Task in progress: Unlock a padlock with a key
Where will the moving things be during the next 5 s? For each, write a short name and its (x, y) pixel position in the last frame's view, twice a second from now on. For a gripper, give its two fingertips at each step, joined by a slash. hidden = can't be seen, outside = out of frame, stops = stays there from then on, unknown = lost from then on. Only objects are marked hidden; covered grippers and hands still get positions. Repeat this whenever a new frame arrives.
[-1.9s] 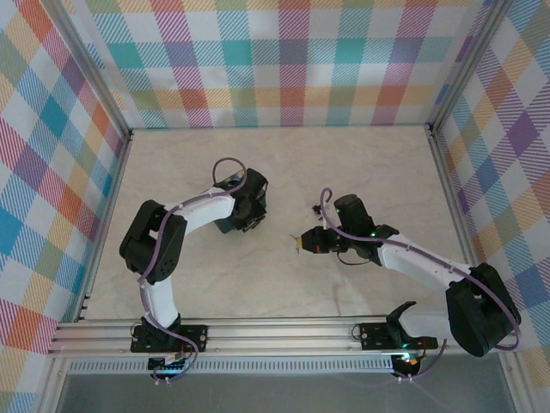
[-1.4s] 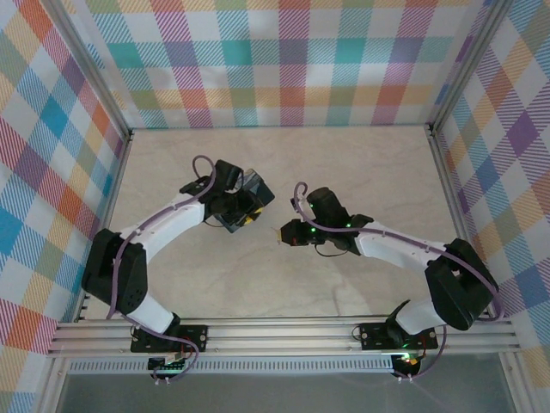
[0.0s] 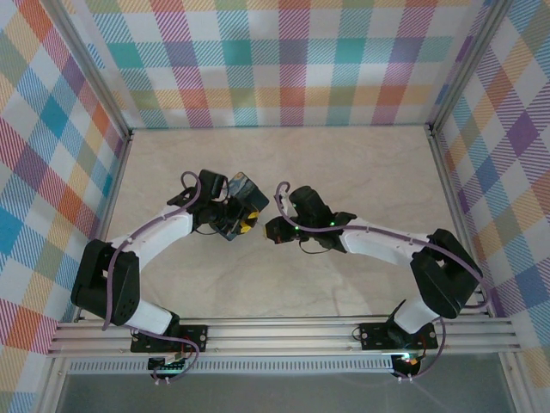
blue Starry Night tin box: (238, 206) (238, 206) (232, 206) (230, 206) (230, 207) (232, 208) (229, 208) (220, 221) (225, 220) stops
small black padlock: (249, 221) (249, 221) (244, 219) (242, 219) (241, 220) (241, 221) (238, 220) (233, 229) (235, 227) stops
small silver keys on a ring: (264, 229) (263, 229) (256, 227) (253, 226) (251, 226) (251, 228) (246, 225) (243, 235) (245, 232) stops
robot's left gripper: (251, 221)/(255, 214) (250, 221)/(255, 214) (246, 219)/(251, 212) (243, 219)/(248, 212) (243, 216)/(248, 209) (241, 220)/(247, 214) (239, 219)/(244, 212) (232, 229)/(238, 222) (234, 228)/(241, 222) stops
robot's right gripper: (264, 228)/(264, 228) (263, 229)/(263, 228) (256, 227)/(256, 227) (251, 226)/(251, 226) (251, 226)/(251, 226) (251, 225)/(251, 225) (245, 221)/(246, 222) (260, 226)/(266, 217) (248, 232)/(249, 224) (243, 231)/(243, 225) (241, 230)/(242, 224)

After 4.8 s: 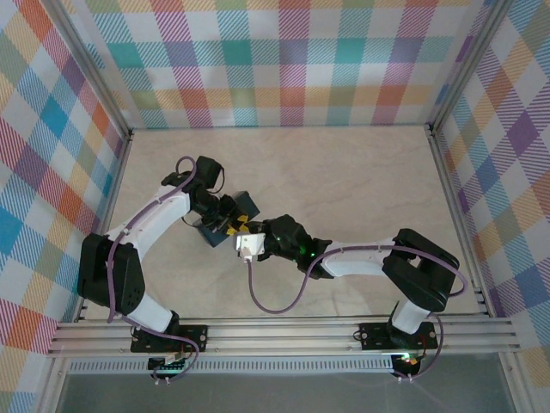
small silver keys on a ring: (245, 230) (247, 229) (247, 229) (248, 230) (249, 232) (249, 232) (247, 231) (244, 230) (245, 236) (246, 240) (242, 241)
robot's left gripper: (237, 227)/(243, 221) (237, 228)/(244, 221) (238, 227)/(244, 220) (238, 222)/(244, 215) (241, 229)/(247, 222) (241, 229)/(247, 222) (241, 227)/(247, 220) (232, 229)/(246, 214) (210, 214)/(225, 199) (188, 211)/(206, 201) (196, 216)/(215, 208)
robot's right gripper: (241, 229)/(241, 225) (245, 231)/(246, 225) (246, 228)/(246, 226) (246, 222)/(246, 222) (260, 224)/(268, 219) (243, 234)/(253, 230) (239, 226)/(246, 225) (243, 225)/(247, 224) (245, 228)/(248, 227) (250, 236)/(253, 234) (244, 249)/(249, 245)

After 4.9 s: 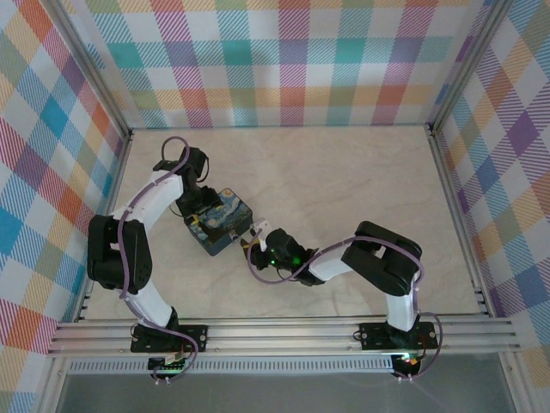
blue Starry Night tin box: (218, 222) (219, 220) (220, 217) (224, 213) (229, 207) stops
small black padlock: (234, 235) (236, 233) (239, 231) hidden hidden hidden hidden (260, 222) (261, 222) (261, 222) hidden
small silver keys on a ring: (242, 241) hidden hidden hidden hidden hidden hidden (261, 230) (262, 229) (262, 228) hidden
robot's left gripper: (196, 216)/(214, 208) (196, 217)/(215, 208) (193, 213)/(211, 203) (188, 216)/(205, 207) (196, 218)/(213, 210) (191, 216)/(208, 207) (190, 207)/(207, 198) (192, 209)/(210, 201) (197, 211)/(214, 203) (197, 214)/(215, 206) (202, 219)/(219, 212)
robot's right gripper: (244, 246)/(248, 243) (240, 250)/(246, 245) (244, 239)/(246, 238) (253, 231)/(254, 231) (258, 219)/(260, 220) (256, 217)/(264, 215) (254, 220)/(264, 214) (262, 217)/(270, 214) (261, 215)/(266, 213) (262, 214)/(263, 214) (263, 207)/(264, 207)

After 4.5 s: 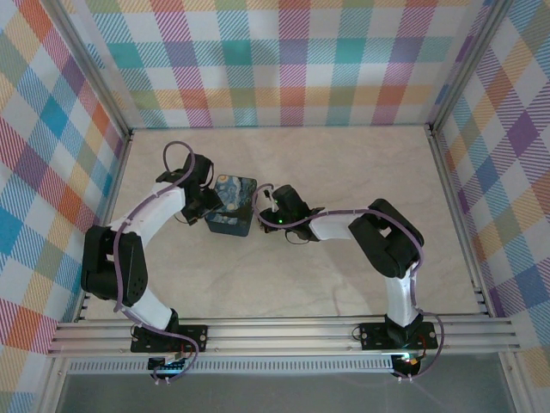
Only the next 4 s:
small black padlock: (261, 222) hidden hidden hidden hidden hidden (321, 223) stops
small silver keys on a ring: (262, 228) hidden hidden hidden (321, 233) stops
robot's left gripper: (197, 214)/(215, 206) (202, 219)/(219, 212) (205, 219)/(222, 211) (200, 213)/(219, 206) (182, 203)/(201, 193) (150, 201)/(179, 186) (159, 211)/(189, 205) (170, 203)/(200, 200) (171, 203)/(200, 200)
robot's right gripper: (262, 214)/(263, 213) (263, 206)/(264, 206) (265, 198)/(266, 198) (302, 198)/(303, 199) (315, 222)/(326, 222) (336, 193)/(366, 194) (383, 207)/(412, 217) (376, 203)/(405, 208) (371, 196)/(400, 198)

